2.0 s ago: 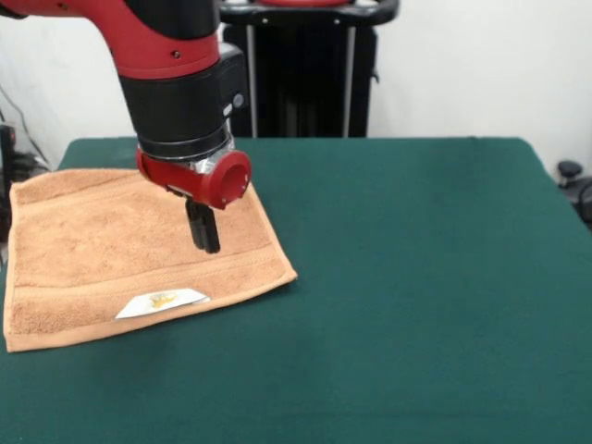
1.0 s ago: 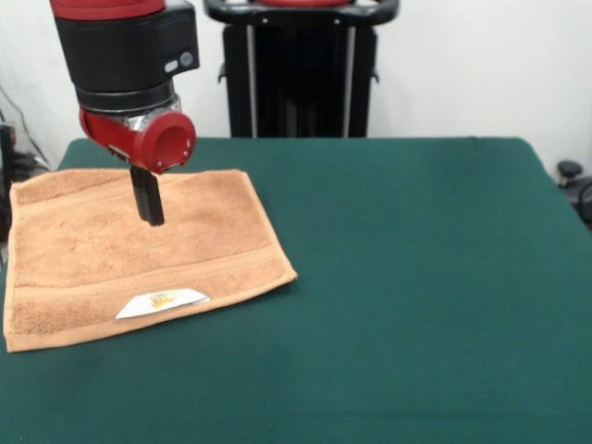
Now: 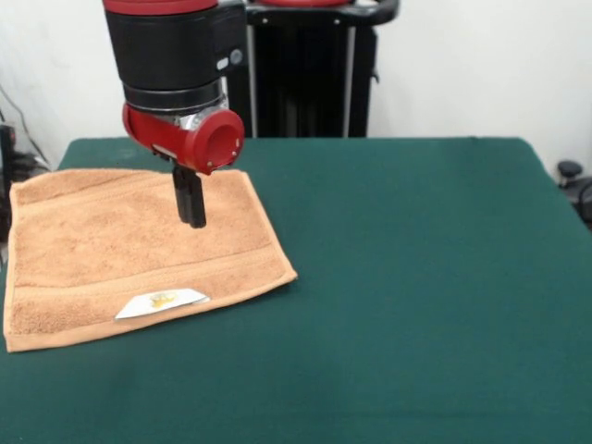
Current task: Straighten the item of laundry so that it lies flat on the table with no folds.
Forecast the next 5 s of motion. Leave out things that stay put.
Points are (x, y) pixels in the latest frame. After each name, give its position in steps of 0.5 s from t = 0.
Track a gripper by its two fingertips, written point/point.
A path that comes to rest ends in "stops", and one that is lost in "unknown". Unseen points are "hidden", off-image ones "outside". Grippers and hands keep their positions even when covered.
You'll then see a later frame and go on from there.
gripper: (194, 226)/(194, 226) (198, 250)/(198, 250) (215, 276)/(215, 276) (232, 288)/(232, 288) (291, 308)/(291, 308) (297, 314)/(297, 314) (296, 314)/(296, 314) (295, 312)/(295, 312) (283, 306)/(283, 306) (249, 262)/(249, 262) (231, 244)/(231, 244)

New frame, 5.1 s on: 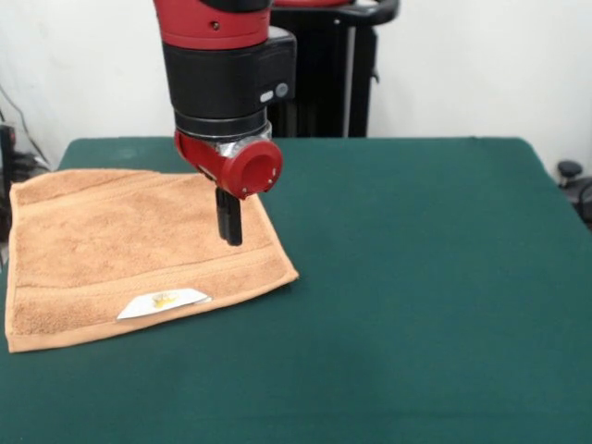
gripper: (231, 244)/(231, 244) (237, 237)/(237, 237) (241, 228)/(241, 228) (242, 228)/(242, 228) (244, 246)/(244, 246) (249, 272)/(249, 272) (248, 277)/(248, 277) (248, 279)/(248, 279) (248, 281)/(248, 281) stops

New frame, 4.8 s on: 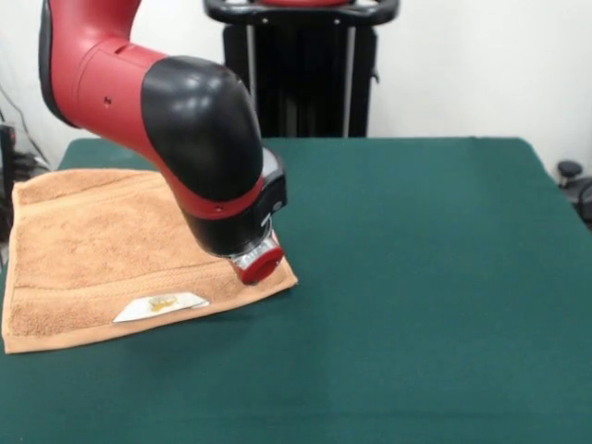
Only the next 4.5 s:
gripper: (247, 284)/(247, 284) (247, 285)/(247, 285) (247, 287)/(247, 287) (247, 287)/(247, 287) (234, 288)/(234, 288) (160, 234)/(160, 234) (33, 144)/(33, 144) outside (43, 198)/(43, 198) (88, 208)/(88, 208)

